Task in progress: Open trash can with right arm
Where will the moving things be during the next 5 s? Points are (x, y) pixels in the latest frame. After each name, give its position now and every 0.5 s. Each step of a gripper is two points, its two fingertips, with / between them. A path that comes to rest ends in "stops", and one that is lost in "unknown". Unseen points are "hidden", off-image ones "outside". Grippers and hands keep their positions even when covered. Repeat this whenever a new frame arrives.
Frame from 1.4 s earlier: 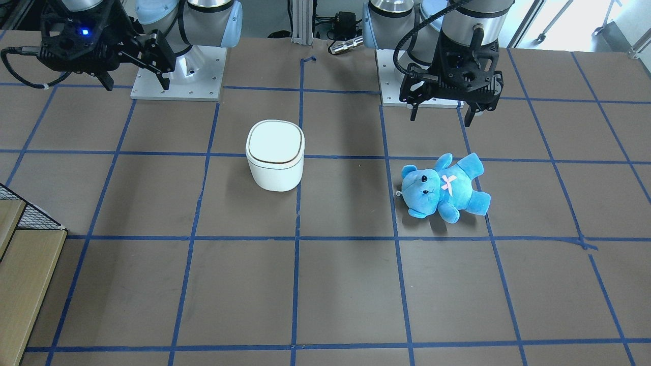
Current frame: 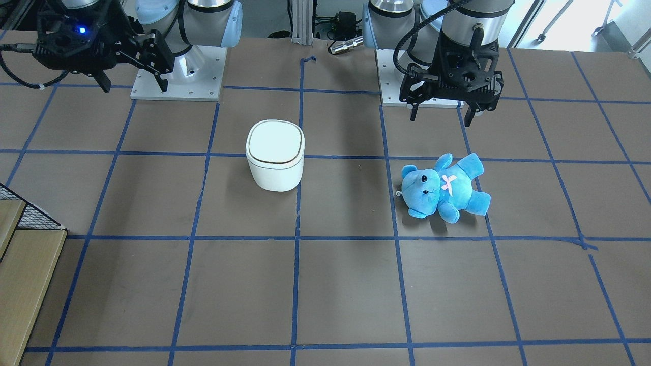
robot's right gripper: (163, 89)/(110, 89) (164, 91)/(111, 91) (165, 94)/(112, 93) (166, 95)/(114, 94) (165, 95)/(113, 94) (166, 99)/(125, 96) (176, 105)/(167, 104) (215, 118)/(214, 118) (242, 131)/(242, 131) (250, 136)/(250, 136) (252, 138)/(252, 138)

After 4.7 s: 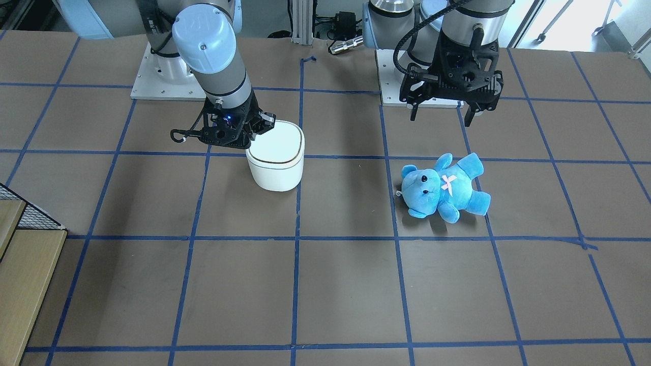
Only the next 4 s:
white trash can lid: (275, 140) (275, 140) (275, 140) (275, 140) (277, 138) (281, 135) (284, 132) stops
robot's right gripper: (252, 137)/(252, 137) (253, 138)/(252, 138) (253, 139)/(253, 139) (253, 140)/(253, 140) (254, 143)/(253, 143) (252, 149)/(220, 144) (219, 142)/(171, 138) (188, 122)/(138, 119) (186, 107)/(135, 104)

